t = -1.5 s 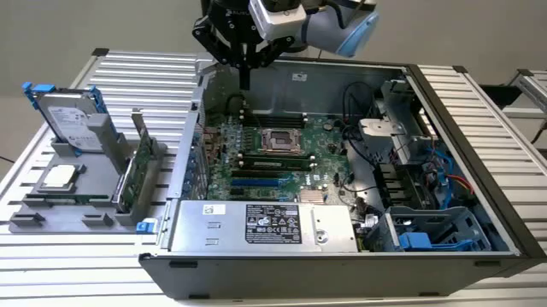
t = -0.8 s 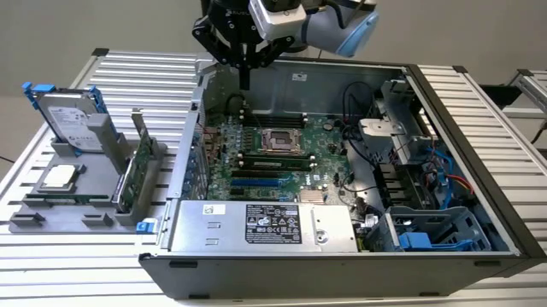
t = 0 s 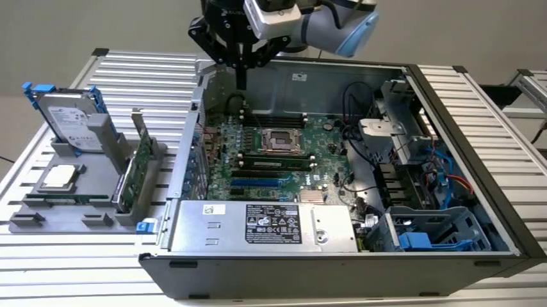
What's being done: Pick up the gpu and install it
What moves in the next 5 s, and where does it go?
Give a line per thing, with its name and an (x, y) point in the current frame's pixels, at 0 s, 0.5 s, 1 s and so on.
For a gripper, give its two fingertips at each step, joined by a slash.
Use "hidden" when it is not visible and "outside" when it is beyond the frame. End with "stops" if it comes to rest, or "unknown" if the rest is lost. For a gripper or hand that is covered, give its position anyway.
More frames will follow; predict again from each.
gripper: (241, 86)/(241, 86) (237, 85)/(237, 85) (230, 85)/(230, 85) (222, 85)/(222, 85) (215, 85)/(215, 85) (209, 85)/(209, 85) (202, 84)/(202, 84) (196, 84)/(196, 84) (190, 84)/(190, 84) (185, 84)/(185, 84) (179, 84)/(179, 84)

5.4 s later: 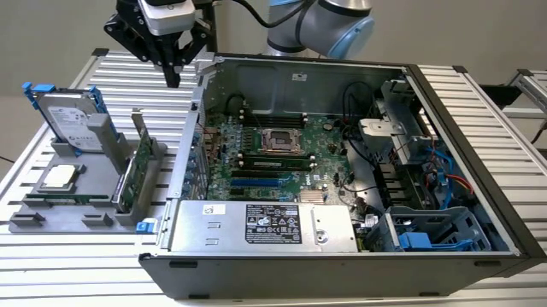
gripper: (174, 83)/(174, 83) (166, 83)/(166, 83) (157, 83)/(157, 83) (150, 83)/(150, 83) (145, 83)/(145, 83) (140, 82)/(140, 82) (136, 82)/(136, 82) (132, 82)/(132, 82) (128, 82)/(128, 82) (125, 82)/(125, 82) (123, 82)/(123, 82)

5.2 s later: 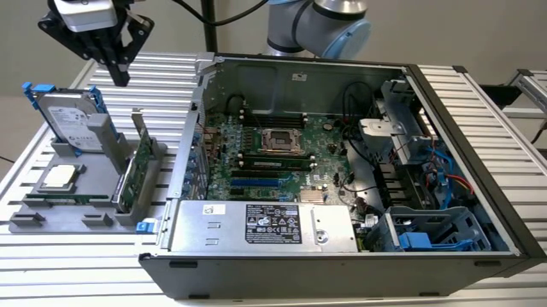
gripper: (122, 82)/(122, 82) (119, 82)/(119, 82) (117, 82)/(117, 82) (114, 82)/(114, 82) (112, 82)/(112, 82) stops

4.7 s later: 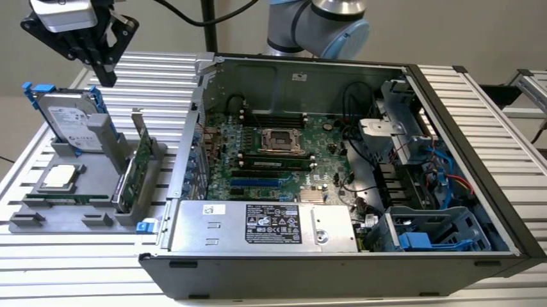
gripper: (108, 82)/(108, 82) (108, 83)/(108, 83) (107, 84)/(107, 84) (107, 84)/(107, 84) (107, 85)/(107, 85) (106, 87)/(106, 87) (105, 89)/(105, 89) (103, 92)/(103, 92) (102, 95)/(102, 95) stops

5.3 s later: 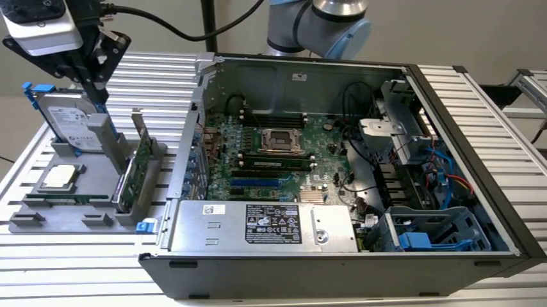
gripper: (99, 100)/(99, 100) (99, 101)/(99, 101) (98, 102)/(98, 102) (98, 103)/(98, 103) (98, 103)/(98, 103) (97, 105)/(97, 105) (96, 107)/(96, 107) (95, 111)/(95, 111) (93, 115)/(93, 115) (92, 118)/(92, 118) (90, 121)/(90, 121)

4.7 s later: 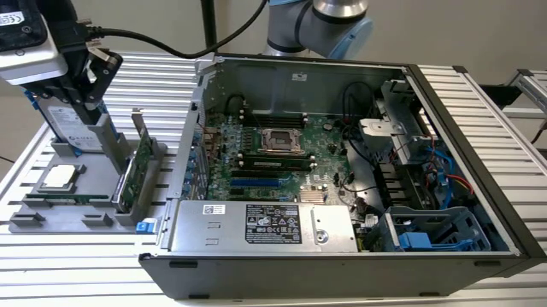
gripper: (91, 119)/(91, 119) (90, 121)/(90, 121) (90, 122)/(90, 122) (89, 122)/(89, 122) (89, 122)/(89, 122) (120, 117)/(49, 113) stops

